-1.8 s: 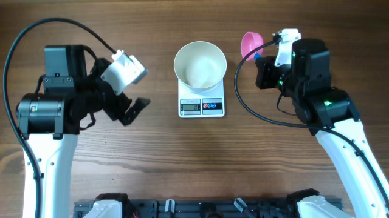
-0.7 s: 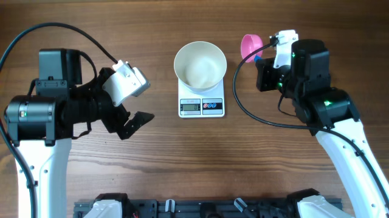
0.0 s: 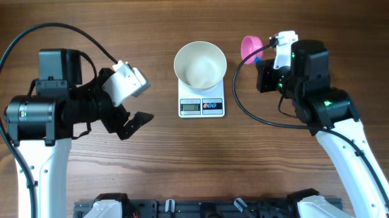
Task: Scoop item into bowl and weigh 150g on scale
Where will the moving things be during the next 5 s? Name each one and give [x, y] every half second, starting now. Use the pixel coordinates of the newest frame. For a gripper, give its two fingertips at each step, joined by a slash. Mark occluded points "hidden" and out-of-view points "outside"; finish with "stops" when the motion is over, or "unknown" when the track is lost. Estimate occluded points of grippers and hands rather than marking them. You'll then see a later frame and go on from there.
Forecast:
pink scoop with blue handle: [254, 54] [272, 72] [290, 79] [295, 79] [300, 81] [303, 81] [305, 81] hidden hidden hidden hidden
robot's right gripper: [259, 64]/[260, 64] [276, 82]/[277, 82] [292, 88]/[293, 88] [297, 90]/[297, 90] [301, 89]/[302, 89] [318, 86]/[319, 86] [309, 74]/[310, 74] [309, 74]/[310, 74] [311, 69]/[311, 69] [309, 69]/[310, 69] [307, 71]/[308, 71]

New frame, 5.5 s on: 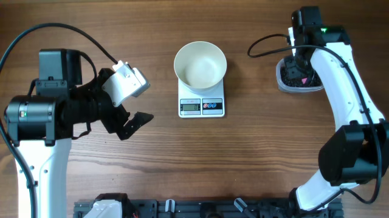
pink scoop with blue handle: [302, 76] [307, 76] [316, 75] [313, 76] [312, 77] [312, 76] [311, 75] [310, 75] stops
robot's right gripper: [304, 72]/[305, 72] [309, 72]/[310, 72] [319, 69]/[319, 69] [310, 72]/[311, 72] [308, 75]/[309, 74] [314, 79]/[315, 79] [315, 79]/[316, 79] [311, 80]/[312, 80] [308, 83]/[309, 84] [308, 85]/[308, 85] [305, 84]/[305, 84]

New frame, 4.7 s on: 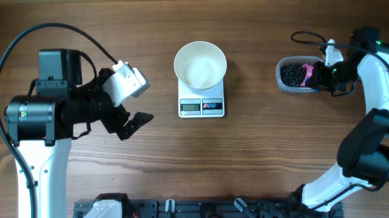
pink scoop with blue handle: [308, 77] [307, 77] [307, 77] [307, 77] [306, 78] [305, 79] [309, 77] [312, 75] [313, 72] [313, 67] [291, 58]
robot's right gripper: [307, 85]/[307, 85] [305, 84]/[306, 84] [305, 84]/[305, 84] [305, 85]/[306, 85] [304, 86]/[304, 87] [300, 89]/[301, 90] [308, 87]/[309, 87] [312, 88]/[313, 88] [313, 85]/[314, 86] [312, 80]/[312, 80] [290, 72]/[290, 72]

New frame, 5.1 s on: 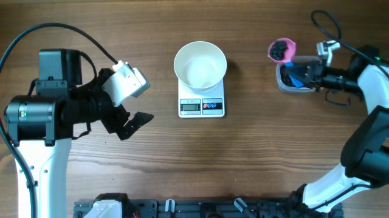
pink scoop with blue handle: [285, 56] [251, 44] [233, 40] [227, 39] [225, 41] [218, 51] [213, 59] [216, 60] [218, 54] stops
robot's right gripper: [284, 70]/[284, 70] [254, 59]/[254, 59] [234, 56]/[234, 56] [232, 54]/[232, 54] [225, 56]/[226, 56] [220, 67]/[220, 67] [220, 74]/[221, 74] [223, 74]/[224, 73] [225, 71]/[225, 70] stops

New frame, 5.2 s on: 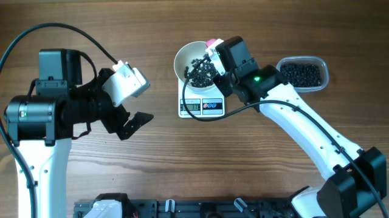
pink scoop with blue handle: [216, 54] [263, 60] [300, 64] hidden hidden hidden [295, 78] [298, 78] [306, 76] [314, 74] [294, 69]
robot's right gripper: [225, 71]/[226, 71] [263, 75]/[264, 74] [305, 83]/[306, 83] [299, 92]/[300, 92] [292, 90]/[293, 90] [292, 92]/[293, 92] [290, 91]/[291, 91] [288, 91]/[288, 91] [306, 88]/[306, 88] [309, 87]/[310, 88] [296, 82]/[296, 82]

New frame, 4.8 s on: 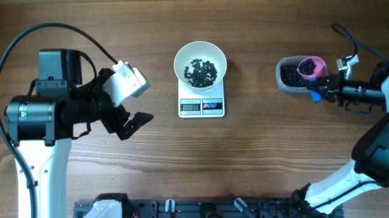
pink scoop with blue handle: [312, 73] [267, 63] [228, 55] [215, 55] [213, 54] [215, 53] [214, 55] [215, 55] [212, 56] stops
robot's right gripper: [306, 85]/[306, 85] [269, 76]/[269, 76] [222, 74]/[223, 74] [215, 73]/[215, 73] [212, 72]/[213, 71] [220, 71]/[221, 71] [218, 74]/[219, 74] [220, 74]/[221, 74] [219, 75]/[220, 74] [222, 73]/[223, 73] [220, 74]/[220, 74]

